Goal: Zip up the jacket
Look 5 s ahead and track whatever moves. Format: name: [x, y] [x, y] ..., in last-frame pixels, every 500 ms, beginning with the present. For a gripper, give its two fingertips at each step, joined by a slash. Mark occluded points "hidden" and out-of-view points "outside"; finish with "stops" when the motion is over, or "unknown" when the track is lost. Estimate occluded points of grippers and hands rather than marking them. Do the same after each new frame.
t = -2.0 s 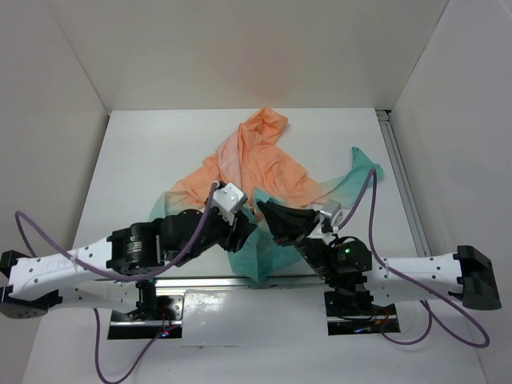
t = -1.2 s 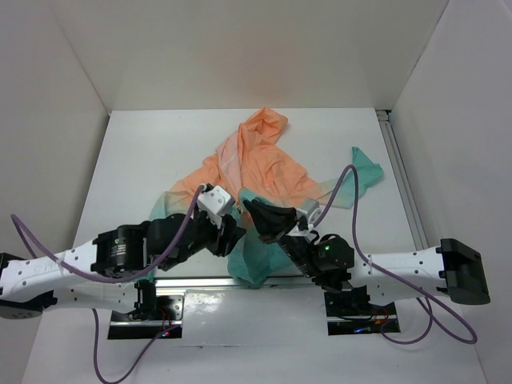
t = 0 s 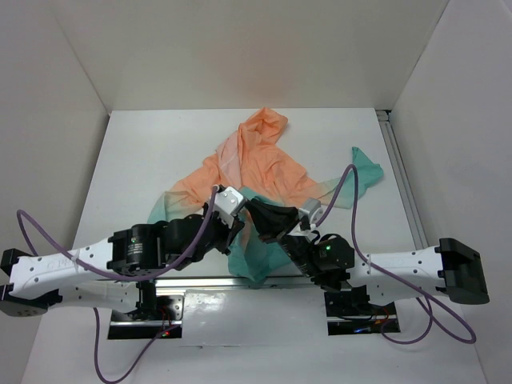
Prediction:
robot's left gripper: [244, 223]/[244, 223] [240, 224]/[240, 224] [242, 225]/[242, 225] [234, 227]/[234, 227] [229, 229]/[229, 229] [231, 230]/[231, 230] stops
robot's right gripper: [245, 198]/[245, 198] [243, 198]/[243, 198] [236, 204]/[249, 192] [256, 197]/[269, 185] [247, 190]/[254, 185] [254, 222]/[256, 218] [248, 250]/[248, 247] [236, 242]/[236, 241] [232, 241]/[232, 241] [232, 237]/[232, 237] [232, 232]/[232, 232]

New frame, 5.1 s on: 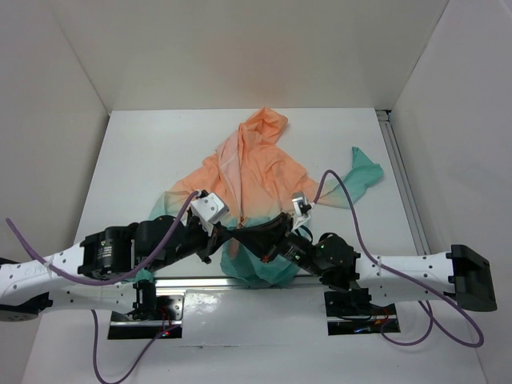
robot's left gripper: [233, 233]/[233, 233] [233, 233]/[233, 233] [232, 232]/[232, 232] [232, 232]/[232, 232] [232, 232]/[232, 232] [232, 232]/[232, 232] [232, 233]/[232, 233] [232, 232]/[232, 232] [231, 232]/[231, 232] [218, 224]/[218, 224] [209, 220]/[209, 220]
robot's right gripper: [232, 231]/[232, 231] [238, 228]/[238, 226] [243, 221]/[248, 214] [245, 207]/[249, 202] [243, 212]/[246, 208] [242, 217]/[244, 213] [240, 221]/[242, 217] [240, 225]/[241, 223] [241, 222]/[241, 222] [223, 202]/[223, 202] [208, 188]/[208, 188]

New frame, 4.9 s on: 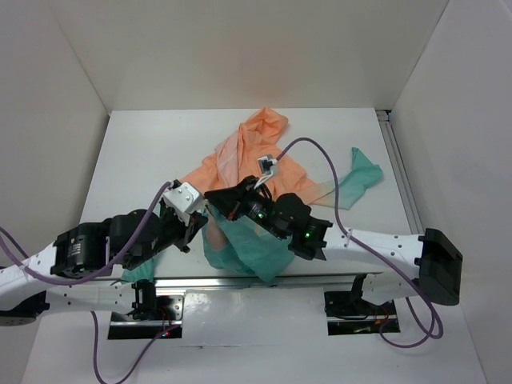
orange and teal jacket: [255, 200] [255, 200] [255, 200] [253, 210] [251, 218] [251, 223] [251, 223] [249, 225] [249, 221] [251, 212] [250, 209]
robot's left gripper: [208, 219]/[208, 219] [211, 225]/[211, 225] [199, 215]/[223, 237] [217, 215]/[241, 237] [201, 203]/[226, 224] [227, 206]/[246, 236] [247, 220]/[247, 220] [229, 214]/[229, 214] [212, 216]/[212, 216] [200, 214]/[200, 214] [195, 211]/[195, 211]
robot's right gripper: [207, 191]/[207, 191] [235, 184]/[235, 184] [238, 164]/[238, 164] [225, 186]/[225, 186] [250, 184]/[250, 184] [248, 194]/[248, 194] [236, 203]/[236, 203] [243, 176]/[243, 176] [288, 126]/[288, 126] [310, 102]/[310, 102] [308, 96]/[308, 96]

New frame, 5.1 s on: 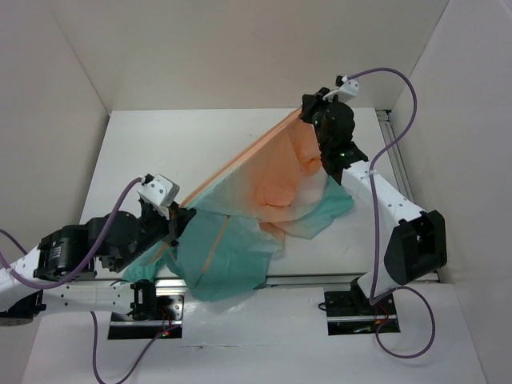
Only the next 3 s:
orange and teal jacket: [250, 209] [248, 208] [274, 201] [281, 201] stops
robot's left gripper: [194, 210]/[194, 210] [190, 210]/[190, 210] [158, 197]/[185, 213] [174, 196]/[201, 213] [194, 186]/[225, 202] [181, 155]/[209, 158] [177, 183]/[203, 186]
robot's right gripper: [308, 96]/[308, 96] [306, 92]/[306, 92] [351, 94]/[351, 94] [314, 93]/[338, 97] [290, 115]/[322, 115] [294, 165]/[326, 163] [304, 174]/[334, 174]

